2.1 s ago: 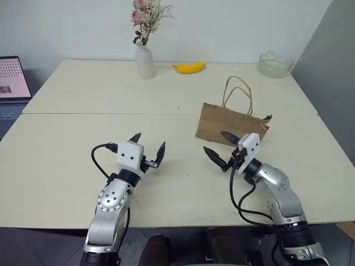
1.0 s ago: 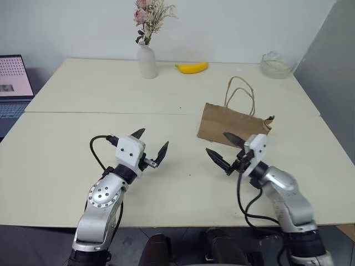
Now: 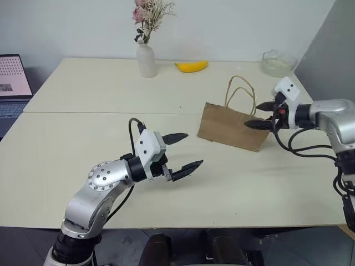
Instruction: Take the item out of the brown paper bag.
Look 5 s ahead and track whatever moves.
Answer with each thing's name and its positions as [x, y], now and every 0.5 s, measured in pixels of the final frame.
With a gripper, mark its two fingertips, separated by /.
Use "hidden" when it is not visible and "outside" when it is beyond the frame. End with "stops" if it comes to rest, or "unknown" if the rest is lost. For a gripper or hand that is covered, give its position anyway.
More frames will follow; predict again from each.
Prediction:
brown paper bag: [232, 123] [234, 121] [212, 108] [186, 121] [187, 122] [188, 122] [189, 123] [191, 125] [195, 150] stops
left gripper: [189, 135]/[204, 160] [187, 135]/[203, 161] [169, 141]/[187, 163] [155, 148]/[176, 167] [150, 126]/[166, 140] [149, 100]/[156, 107] [151, 85]/[152, 87] [173, 115]/[173, 117] [174, 134]/[174, 137] [164, 127]/[164, 130] [179, 175]/[177, 192]
right gripper: [256, 107]/[244, 123] [246, 117]/[245, 120] [223, 103]/[222, 105] [197, 112]/[196, 114] [205, 121]/[200, 128] [215, 130]/[206, 142] [223, 139]/[211, 156] [224, 149]/[211, 164] [256, 166]/[247, 183] [245, 157]/[237, 176] [241, 180]/[238, 201]

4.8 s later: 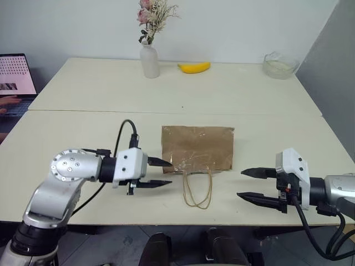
left gripper: [173, 165]/[172, 182] [187, 191]/[184, 206] [197, 192]/[190, 206] [200, 195]/[199, 200] [202, 189]/[199, 199] [193, 189]/[191, 203] [197, 194]/[193, 208] [194, 201]/[188, 214] [197, 202]/[191, 212] [201, 190]/[200, 194] [202, 177]/[202, 179]
right gripper: [241, 172]/[236, 193] [242, 191]/[241, 213] [243, 193]/[243, 218] [241, 194]/[241, 219] [234, 196]/[234, 220] [232, 198]/[232, 222] [232, 203]/[233, 229] [233, 202]/[233, 228] [229, 201]/[229, 227] [226, 204]/[226, 230] [209, 200]/[208, 221]

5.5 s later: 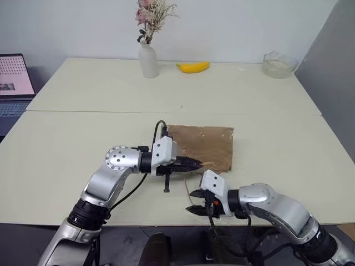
brown paper bag: [197, 150] [199, 144] [199, 144] [197, 142] [196, 136] [197, 137] [197, 140] [197, 139] [196, 141] [195, 139] [196, 136]
yellow mango: hidden hidden [189, 146] [188, 142] [190, 137] [191, 138] [191, 141] [189, 141] [190, 141] [190, 140] [189, 143]
left gripper: [203, 162]/[203, 166] [206, 124]/[206, 127] [207, 101]/[207, 103] [206, 88]/[206, 91] [197, 66]/[198, 68] [201, 83]/[202, 85] [202, 97]/[203, 99] [200, 94]/[200, 96] [198, 80]/[199, 83] [200, 78]/[200, 80] [195, 78]/[196, 80]
right gripper: [189, 194]/[185, 208] [192, 198]/[191, 201] [192, 196]/[191, 199] [193, 192]/[192, 195] [194, 192]/[192, 194] [201, 185]/[197, 197] [204, 166]/[199, 185] [188, 140]/[181, 151] [186, 143]/[179, 154] [181, 137]/[176, 149] [188, 139]/[182, 152]

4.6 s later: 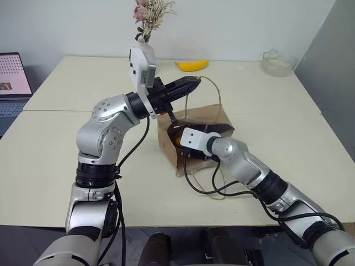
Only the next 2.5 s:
brown paper bag: [195, 139] [196, 136] [196, 131] [192, 125] [189, 120] [186, 116]
yellow mango: [190, 140] [189, 144] [246, 119] [261, 126] [259, 136] [255, 144]
left gripper: [200, 78]/[201, 80] [194, 78]/[195, 80] [190, 80]/[191, 82] [181, 76]/[185, 81] [166, 69]/[176, 79] [149, 74]/[163, 88]
right gripper: [180, 135]/[175, 148] [190, 140]/[184, 154] [247, 112]/[237, 130] [255, 115]/[244, 132] [242, 116]/[227, 133] [234, 115]/[216, 132]

